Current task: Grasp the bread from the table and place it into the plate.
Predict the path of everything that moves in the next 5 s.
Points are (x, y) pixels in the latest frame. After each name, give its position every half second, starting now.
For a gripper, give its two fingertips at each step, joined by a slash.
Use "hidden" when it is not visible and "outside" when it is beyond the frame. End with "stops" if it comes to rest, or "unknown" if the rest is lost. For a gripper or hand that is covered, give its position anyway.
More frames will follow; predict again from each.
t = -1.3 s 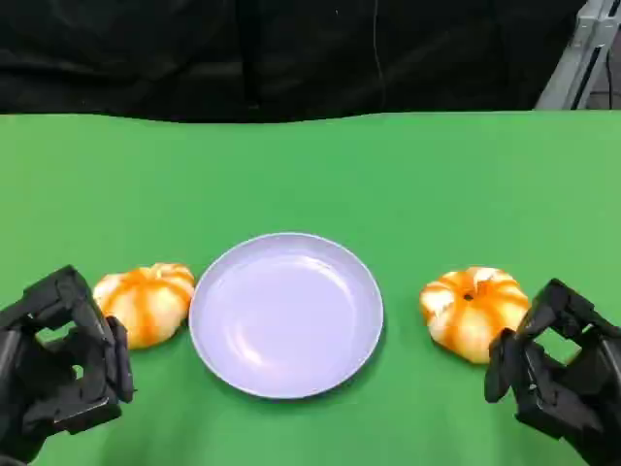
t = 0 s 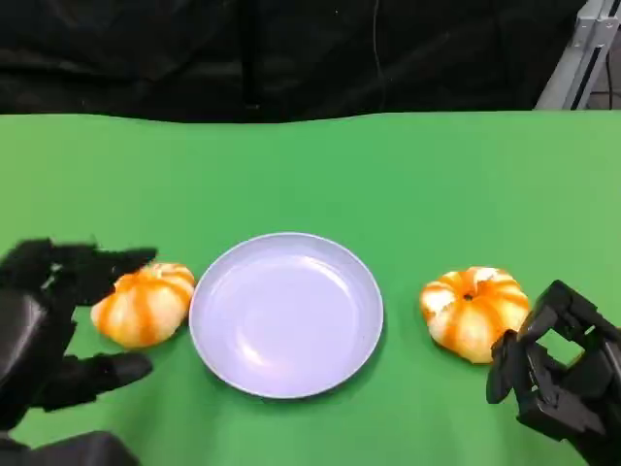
orange-striped bread bun: (144, 305) (144, 305) (144, 305) (144, 305) (144, 305) (142, 297) (139, 287) (136, 277) (178, 272) (231, 268) (278, 271)
left gripper: (150, 365)/(155, 253) (121, 351)/(152, 231) (121, 343)/(145, 249) (125, 346)/(151, 271) (130, 343)/(156, 273) (131, 334)/(154, 269) (131, 324)/(149, 265) (131, 315)/(145, 260) (165, 310)/(185, 260) (208, 306)/(236, 260) (244, 303)/(280, 255)

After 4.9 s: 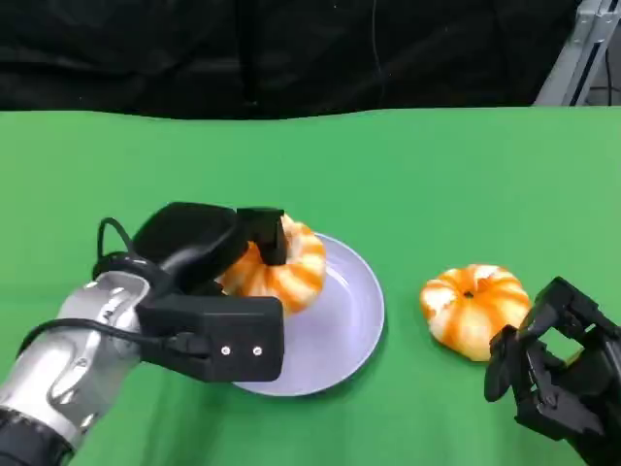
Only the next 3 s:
orange-striped bread bun: (273, 265) (297, 296) (321, 326) stops
left gripper: (243, 303)/(278, 260) (248, 306)/(290, 235) (254, 309)/(303, 210) (230, 313)/(245, 269) (160, 412)/(136, 335) (137, 443)/(109, 365) (137, 440)/(108, 365)

